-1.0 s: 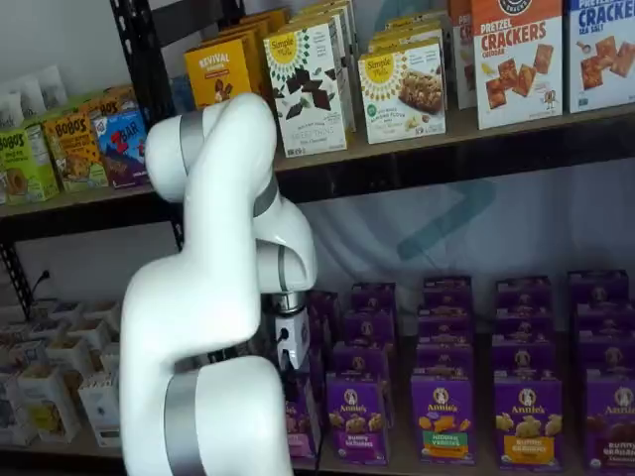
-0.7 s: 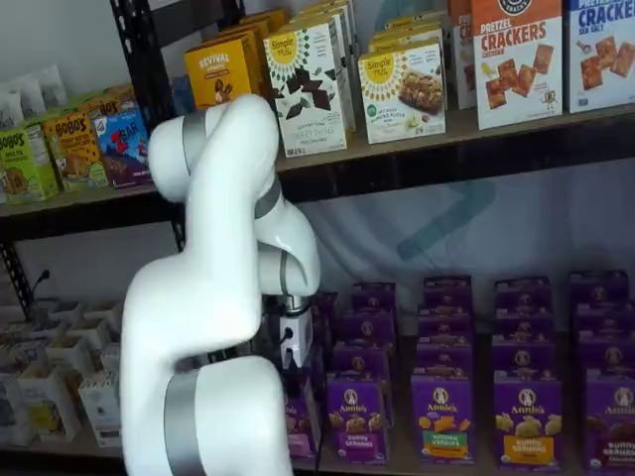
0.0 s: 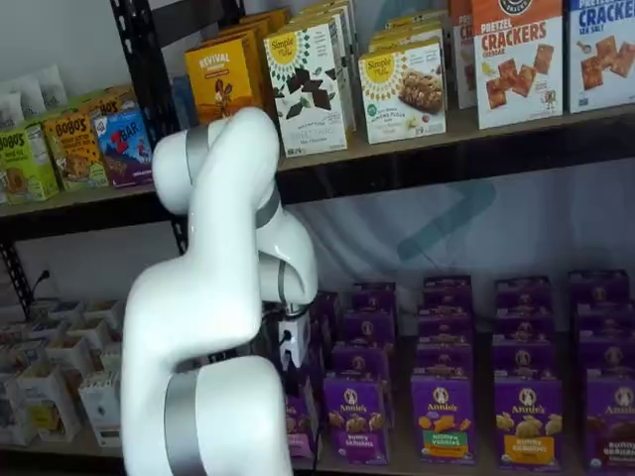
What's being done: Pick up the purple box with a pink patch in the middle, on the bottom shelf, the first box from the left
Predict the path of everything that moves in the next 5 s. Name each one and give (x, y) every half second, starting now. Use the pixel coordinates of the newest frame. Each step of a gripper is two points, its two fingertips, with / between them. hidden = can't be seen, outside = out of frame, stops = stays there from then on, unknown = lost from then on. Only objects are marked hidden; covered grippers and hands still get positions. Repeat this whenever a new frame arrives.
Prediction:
gripper: (292, 392)/(302, 363) (289, 395)/(300, 367) (286, 399)/(297, 371) (287, 406)/(297, 377) (289, 411)/(299, 382) (290, 412)/(300, 385) (291, 409)/(299, 388) (291, 408)/(298, 389) (292, 406)/(297, 391) stops

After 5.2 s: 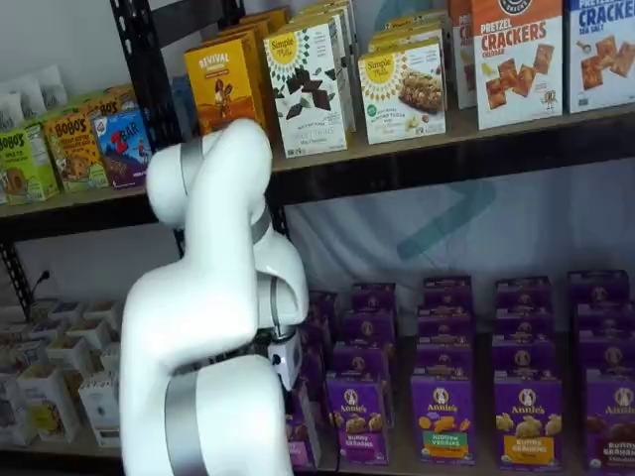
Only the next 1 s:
purple box with pink patch: (288, 425) (288, 434) (280, 441)

